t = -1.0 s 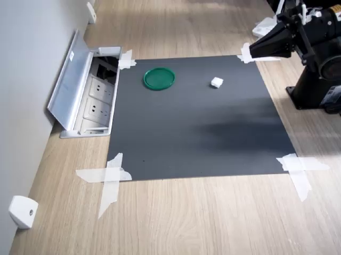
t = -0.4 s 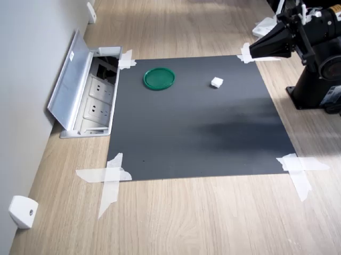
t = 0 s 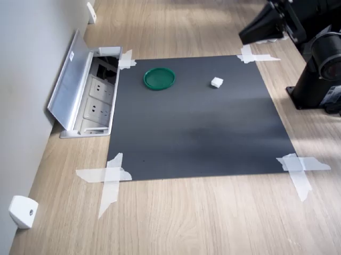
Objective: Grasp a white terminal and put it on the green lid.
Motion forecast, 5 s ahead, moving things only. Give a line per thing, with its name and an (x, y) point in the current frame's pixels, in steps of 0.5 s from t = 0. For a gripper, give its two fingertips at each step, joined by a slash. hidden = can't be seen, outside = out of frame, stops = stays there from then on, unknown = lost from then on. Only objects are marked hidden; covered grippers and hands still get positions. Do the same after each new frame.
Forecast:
white terminal block: (217, 82) (217, 82) (217, 82) (217, 82) (217, 82) (217, 82) (217, 82) (215, 78) (198, 61) (166, 58) (161, 74)
black robot gripper: (240, 38)/(242, 40) (226, 56)/(229, 57) (222, 46)/(241, 56) (218, 46)/(242, 56) (212, 62)/(235, 73) (207, 72)/(229, 82) (208, 79)/(226, 87) (208, 78)/(220, 82) (193, 59)/(204, 64) (162, 56)/(172, 61) (156, 72)/(167, 76)

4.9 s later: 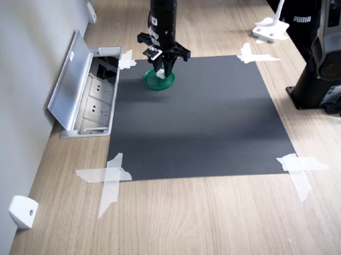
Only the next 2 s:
black robot gripper: (157, 72)/(167, 76) (152, 71)/(165, 76) (150, 22)/(163, 35) outside (240, 25)/(241, 28)

